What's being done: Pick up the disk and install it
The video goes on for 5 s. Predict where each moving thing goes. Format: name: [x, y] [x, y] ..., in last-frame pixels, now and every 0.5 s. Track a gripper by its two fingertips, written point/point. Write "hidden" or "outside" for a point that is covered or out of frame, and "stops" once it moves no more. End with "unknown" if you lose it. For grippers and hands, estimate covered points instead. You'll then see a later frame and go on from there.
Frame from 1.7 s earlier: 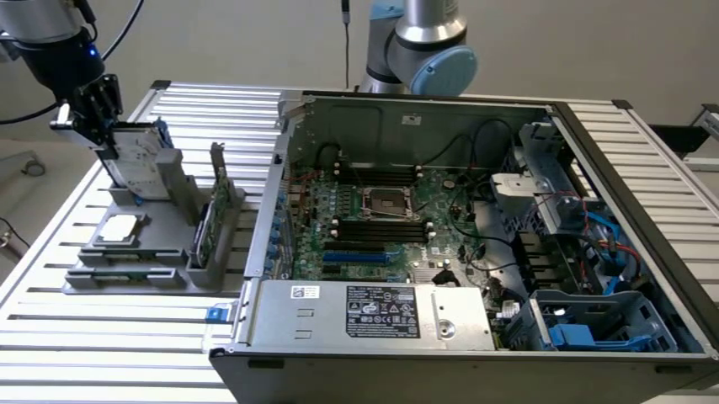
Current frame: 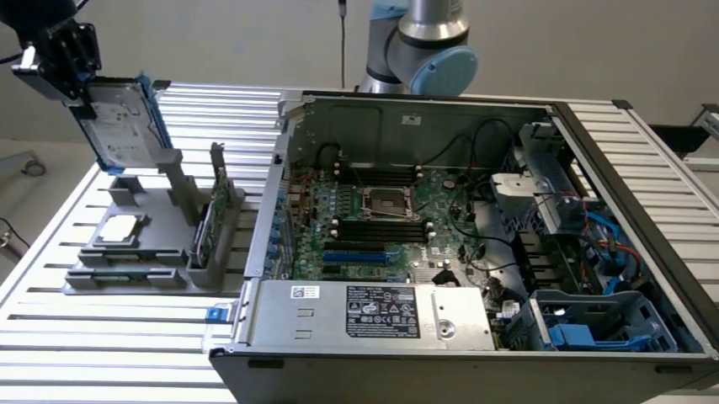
hard disk in blue caddy: [124, 126] [118, 110] [116, 95] [121, 80] [132, 64] [140, 52] [149, 43] [158, 44] [167, 45] [187, 46] [206, 47]
gripper: [97, 108]/[89, 117] [90, 93]/[82, 103] [86, 78]/[79, 87] [94, 62]/[86, 71] [103, 46]/[95, 55] [111, 30]/[103, 38] [116, 17]/[108, 25] [120, 20]/[112, 29] [139, 22]/[131, 31] [159, 24]/[152, 33] [179, 25]/[173, 34]

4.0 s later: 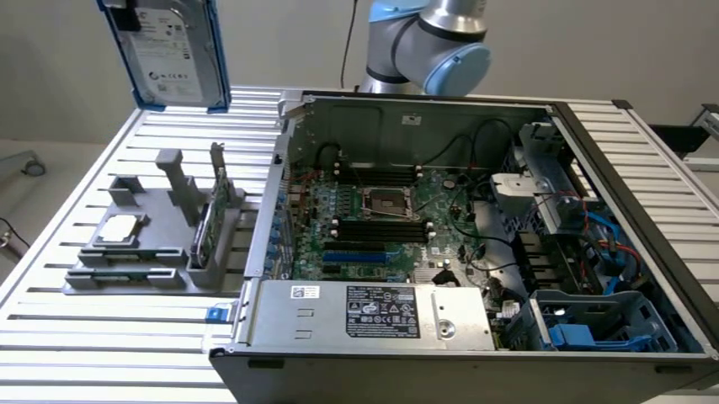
hard disk in blue caddy: [167, 45] [187, 46] [206, 47] [227, 47] [248, 48] [268, 49] [289, 50] [312, 51] [331, 53] [342, 59] [350, 66]
gripper: [139, 22]/[131, 31] [159, 24]/[152, 33] [179, 25]/[173, 34] [200, 26]/[195, 36] [220, 26]/[216, 36] [242, 27]/[238, 37] [262, 28]/[260, 38] [283, 29]/[281, 39] [302, 31]/[302, 42] [311, 37]/[311, 49] [317, 45]/[317, 57]

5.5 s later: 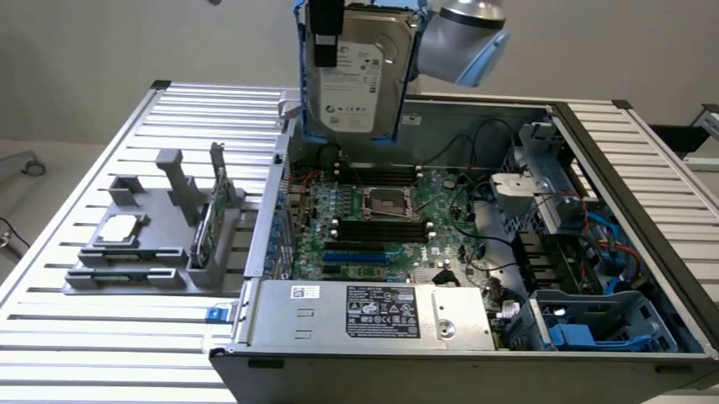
hard disk in blue caddy: [359, 74] [369, 84] [380, 94] [391, 104] [406, 116] [421, 127] [438, 137] [461, 146] [489, 156] [517, 166] [546, 175]
gripper: [324, 54]/[324, 67] [332, 64]/[333, 77] [341, 74]/[342, 88] [353, 84]/[354, 99] [365, 94]/[367, 110] [379, 105]/[381, 122] [394, 116]/[397, 134] [417, 125]/[422, 144] [443, 134]/[449, 154] [470, 143]/[477, 164] [498, 153]/[506, 175]

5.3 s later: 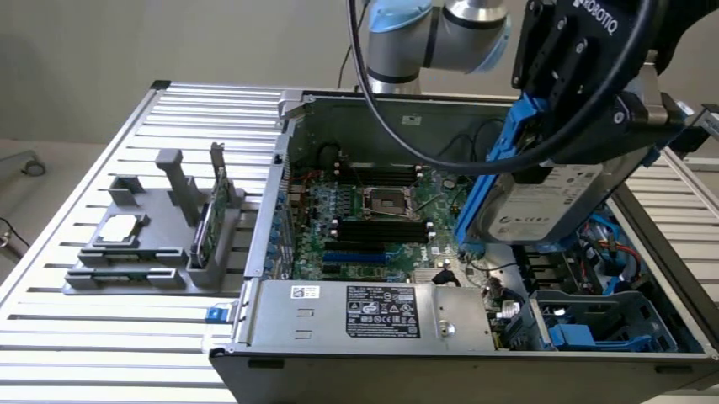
hard disk in blue caddy: [563, 181] [589, 191] [613, 204] [634, 221] [651, 239] [661, 260] [667, 273] [668, 274] [654, 263] [644, 257] [642, 261]
gripper: [514, 159]/[524, 181] [541, 169]/[553, 192] [568, 181]/[581, 205] [591, 197]/[606, 223] [608, 217]/[624, 245] [620, 237]/[638, 266] [628, 246]/[646, 277] [628, 246]/[647, 277] [623, 241]/[641, 271] [618, 229]/[635, 256] [618, 235]/[635, 262]

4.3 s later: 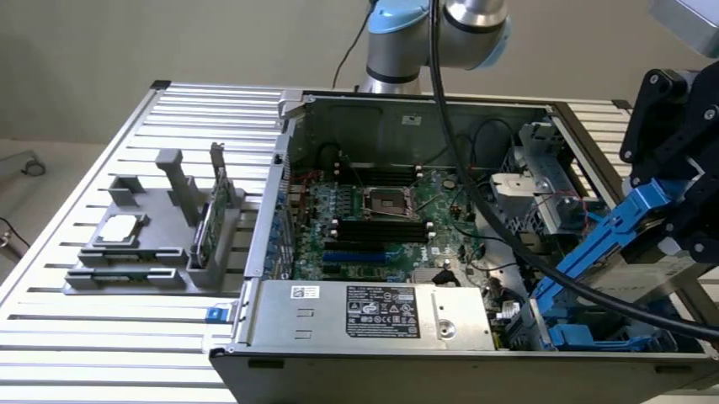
hard disk in blue caddy: [645, 256] [643, 260] [642, 263] [643, 266] [640, 271] [636, 275] [632, 278] [629, 280] [625, 283] [621, 285] [616, 287]
gripper: [616, 231]/[633, 258] [620, 232]/[636, 259] [617, 238]/[634, 265] [620, 239]/[636, 266] [617, 243]/[632, 269] [614, 247]/[629, 273] [612, 251]/[626, 276] [608, 254]/[622, 279] [604, 255]/[618, 280] [600, 256]/[613, 280] [594, 257]/[607, 281]

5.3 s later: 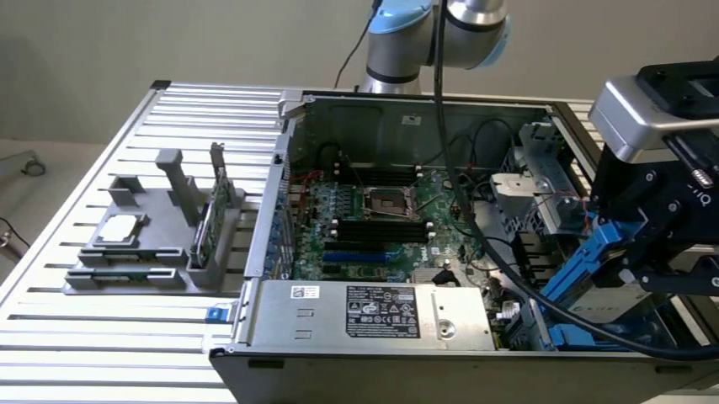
hard disk in blue caddy: [612, 288] [602, 298] [591, 309] [579, 322] stops
gripper: [591, 258]/[603, 282] [588, 259]/[600, 284] [586, 259]/[600, 287] [585, 259]/[599, 287] [585, 259]/[599, 287] [589, 267]/[595, 279] [592, 272]/[592, 273] [592, 272]/[592, 273] [591, 271]/[593, 274] [586, 261]/[598, 285] [587, 260]/[599, 288]

